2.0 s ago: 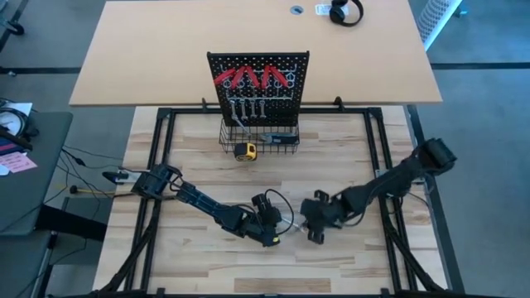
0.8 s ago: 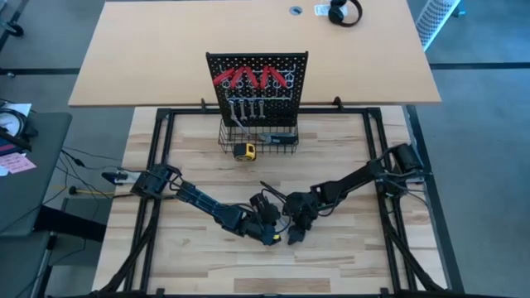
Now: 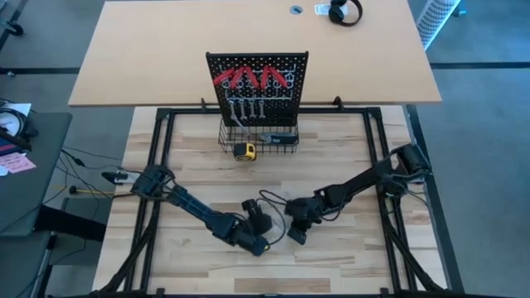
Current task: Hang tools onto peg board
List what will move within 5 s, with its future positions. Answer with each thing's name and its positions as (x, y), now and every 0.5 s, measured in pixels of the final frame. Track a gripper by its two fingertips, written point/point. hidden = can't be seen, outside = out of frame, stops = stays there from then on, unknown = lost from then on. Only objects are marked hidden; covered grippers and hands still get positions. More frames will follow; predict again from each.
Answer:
small silver wrench: (287, 220) (279, 194) (267, 141) (272, 118) (274, 117) (277, 114) (272, 111) stops
robot's left gripper: (271, 216)/(271, 216) (243, 195)/(243, 195) (243, 196)/(243, 196) (244, 198)/(244, 198) (244, 198)/(244, 198) (244, 198)/(244, 198) (244, 198)/(244, 198) (244, 200)/(244, 200) (234, 204)/(234, 204) (225, 153)/(227, 155) (230, 125)/(237, 130)
robot's right gripper: (292, 232)/(292, 231) (285, 203)/(285, 203) (268, 153)/(268, 152) (271, 132)/(271, 132) (274, 129)/(274, 129) (277, 126)/(278, 125) (277, 124)/(280, 123) (281, 132)/(285, 127) (303, 175)/(306, 167) (294, 195)/(296, 187) (287, 183)/(290, 175)

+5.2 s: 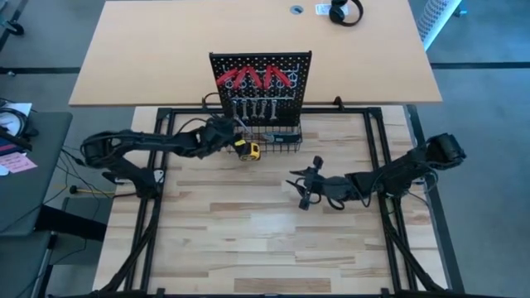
robot's left gripper: (234, 125)/(241, 130) (237, 116)/(245, 121) (223, 133)/(231, 139) (212, 154)/(215, 159) (192, 152)/(192, 153) (205, 171)/(205, 171) (210, 170)/(210, 170) stops
robot's right gripper: (286, 180)/(289, 172) (287, 185)/(289, 177) (288, 187)/(291, 178) (319, 174)/(320, 171) (328, 175)/(328, 174) (335, 188)/(335, 188) (337, 185)/(337, 185) (329, 176)/(329, 174) (331, 189)/(330, 187) (345, 198)/(344, 196) (344, 197)/(343, 195)

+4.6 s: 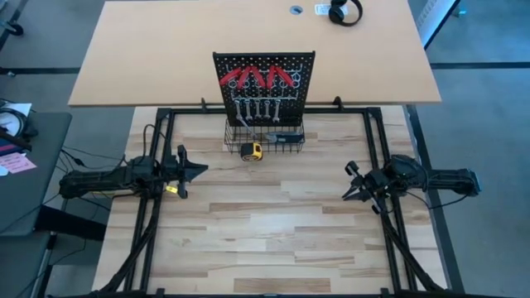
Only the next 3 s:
robot's left gripper: (209, 168)/(209, 168) (209, 168)/(209, 168) (207, 180)/(207, 180) (209, 172)/(209, 172) stops
robot's right gripper: (345, 198)/(343, 196) (342, 187)/(341, 185) (334, 180)/(334, 178) (335, 186)/(334, 184) stops

